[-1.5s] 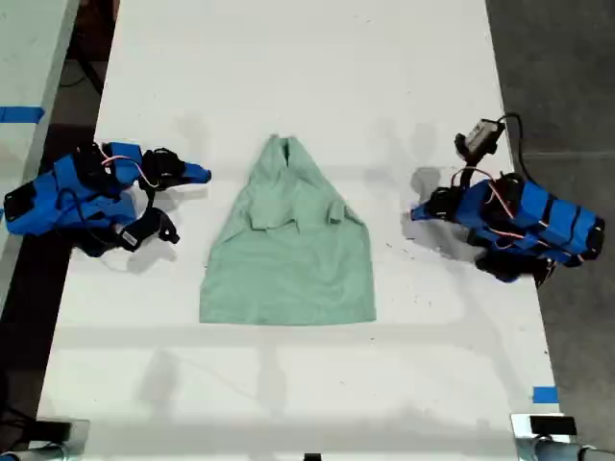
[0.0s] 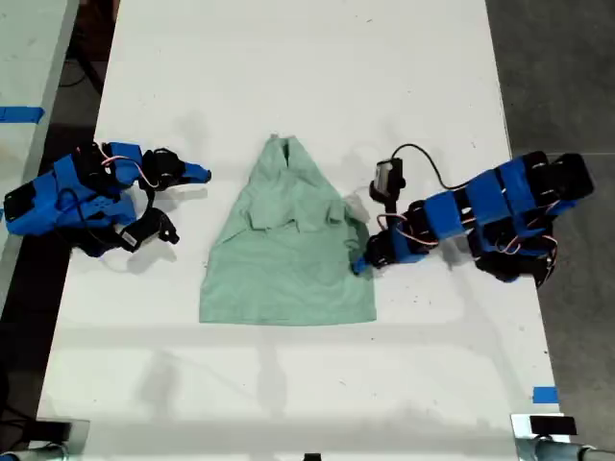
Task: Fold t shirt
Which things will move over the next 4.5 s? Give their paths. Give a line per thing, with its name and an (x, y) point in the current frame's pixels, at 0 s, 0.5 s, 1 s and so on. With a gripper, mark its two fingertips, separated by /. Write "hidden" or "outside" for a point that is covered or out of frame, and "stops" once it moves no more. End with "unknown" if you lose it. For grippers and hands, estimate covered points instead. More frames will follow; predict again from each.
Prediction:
robot's right gripper: (377, 264)/(362, 265) (374, 263)/(373, 263) (350, 235)/(349, 235) (309, 263)/(289, 270) (362, 226)/(343, 229) (404, 228)/(404, 228) (413, 219)/(413, 219) stops

